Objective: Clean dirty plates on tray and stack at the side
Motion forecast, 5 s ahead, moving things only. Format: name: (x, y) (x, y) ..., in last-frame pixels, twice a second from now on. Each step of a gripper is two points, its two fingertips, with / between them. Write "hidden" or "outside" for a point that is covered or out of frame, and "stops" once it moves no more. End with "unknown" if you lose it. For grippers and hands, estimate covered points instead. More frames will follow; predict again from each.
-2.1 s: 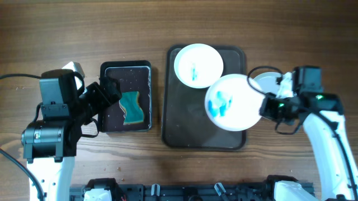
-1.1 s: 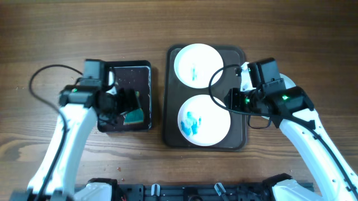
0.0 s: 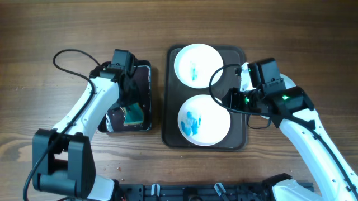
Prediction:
green and yellow sponge: (132, 109) (132, 109) (132, 110) (132, 111) (132, 112) (132, 113) (132, 113) (137, 109) (146, 102) (155, 95) (183, 103)
robot's left gripper: (121, 103)/(135, 98) (128, 106)/(130, 105) (119, 109)/(136, 103) (126, 116)/(140, 112) (127, 110)/(139, 106) (127, 118)/(140, 114) (127, 113)/(138, 110) (133, 113)/(133, 113) (129, 95)/(129, 95) (154, 91)/(154, 91) (185, 99)/(185, 99)
robot's right gripper: (223, 101)/(229, 102) (223, 101)/(229, 102) (223, 105)/(231, 106) (224, 113)/(231, 114) (224, 113)/(231, 114) (224, 113)/(231, 114) (224, 113)/(231, 114) (224, 112)/(232, 114) (228, 110)/(235, 112) (226, 116)/(230, 117) (224, 115)/(225, 115)

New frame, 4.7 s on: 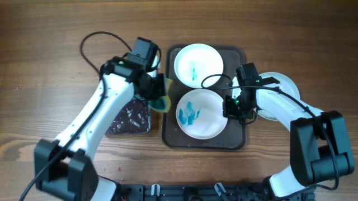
white plate with small blue streak: (199, 66) (199, 66) (199, 66) (200, 63) (200, 62) (200, 62) (200, 63) (200, 65) (201, 62) stops
green and yellow sponge: (161, 95) (194, 106) (189, 111) (193, 107) (200, 109) (193, 112) (181, 111) (181, 109) (195, 111) (205, 114) (187, 112)
robot's left gripper: (161, 94)/(161, 94) (195, 106)/(195, 106) (186, 108)/(186, 108) (181, 107)/(181, 107) (209, 110)/(209, 110) (196, 117)/(196, 117) (174, 108)/(174, 108) (178, 107)/(178, 107) (204, 102)/(204, 102) (207, 116)/(207, 116) (182, 110)/(182, 110)

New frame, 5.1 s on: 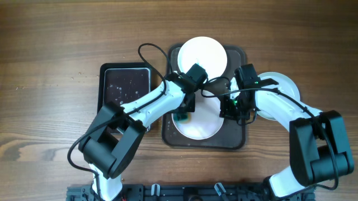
white plate with large blue stain: (198, 114) (197, 112) (197, 112) (201, 113) (205, 110) (157, 93) (132, 93) (127, 86) (126, 79) (127, 78) (129, 76)
green and yellow sponge: (182, 111) (171, 100) (148, 96) (134, 103) (130, 107) (129, 107) hidden hidden (129, 107) stops
robot's left gripper: (178, 108)/(178, 108) (169, 95)/(169, 95) (144, 84)/(144, 84) (127, 101)/(130, 99) (117, 103)/(140, 91) (71, 104)/(93, 82) (62, 111)/(83, 86) stops
robot's right gripper: (222, 116)/(222, 116) (221, 116)/(222, 116) (222, 116)/(222, 116) (222, 117)/(223, 117) (233, 115)/(233, 115) (187, 84)/(187, 84) (152, 89)/(152, 89) (154, 75)/(154, 75) (150, 63)/(150, 62) (141, 70)/(142, 70) (146, 65)/(146, 65)

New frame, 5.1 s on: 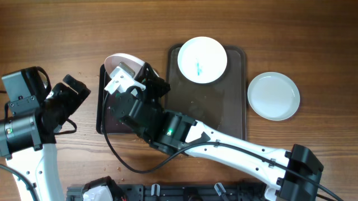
white plate with large blue stain: (130, 75) (130, 74) (128, 80) (123, 64) (125, 69) (125, 69) (142, 88) (206, 57) (269, 88) (272, 95) (273, 96)
robot's left gripper: (62, 111)/(84, 86) (63, 111)/(84, 86) (72, 112)/(92, 88) stops
robot's right gripper: (146, 64)/(147, 64) (147, 65)/(147, 65) (149, 72)/(149, 71) (141, 49)/(141, 48) (132, 58)/(132, 58) (134, 58)/(134, 57) (164, 73)/(164, 73) (235, 64)/(235, 64) (292, 104)/(292, 104) (275, 84)/(282, 89) (219, 55)/(231, 53)

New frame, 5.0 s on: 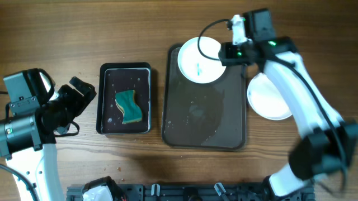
white plate with small blue streak: (202, 60) (202, 60) (200, 65) (200, 65) (197, 68) (185, 95) (187, 102) stops
robot's left gripper: (73, 112)/(92, 88) (73, 112)/(92, 88) (73, 112)/(92, 88) (73, 112)/(92, 88) (73, 112)/(92, 88) (73, 112)/(92, 88) (73, 112)/(95, 89) (106, 106)/(126, 96) (121, 110)/(134, 102) (124, 98)/(126, 97) (120, 95)/(133, 90)
robot's right gripper: (219, 55)/(231, 53) (221, 56)/(226, 55) (224, 62)/(224, 62) (220, 54)/(231, 54) (220, 67)/(220, 67) (213, 108)/(213, 108) (213, 108)/(215, 109) (212, 101)/(222, 102) (211, 103)/(222, 103) stops

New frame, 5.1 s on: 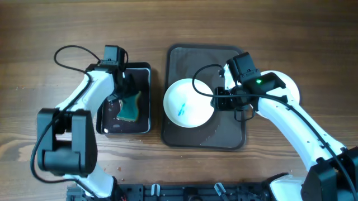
green and yellow sponge: (129, 106) (128, 108) (128, 109) (125, 110) (128, 106) (134, 106) (132, 104) (132, 106) (132, 104) (136, 97) (163, 95)
robot's left gripper: (123, 95)/(134, 91) (121, 98)/(130, 95) (120, 115)/(137, 109) (126, 119)/(126, 119) (115, 108)/(134, 101) (122, 105)/(140, 98) (127, 100)/(134, 99) (121, 106)/(140, 102) (133, 106)/(133, 106) (135, 90)/(135, 90) (161, 89)/(161, 89)
robot's right gripper: (212, 104)/(222, 104) (212, 104)/(222, 104) (212, 104)/(222, 104) (212, 104)/(222, 104) (212, 105)/(222, 105) (213, 105)/(222, 105) (213, 106)/(222, 106) (213, 106)/(222, 106) (215, 103)/(226, 104) (215, 101)/(225, 101) (211, 103)/(212, 103)

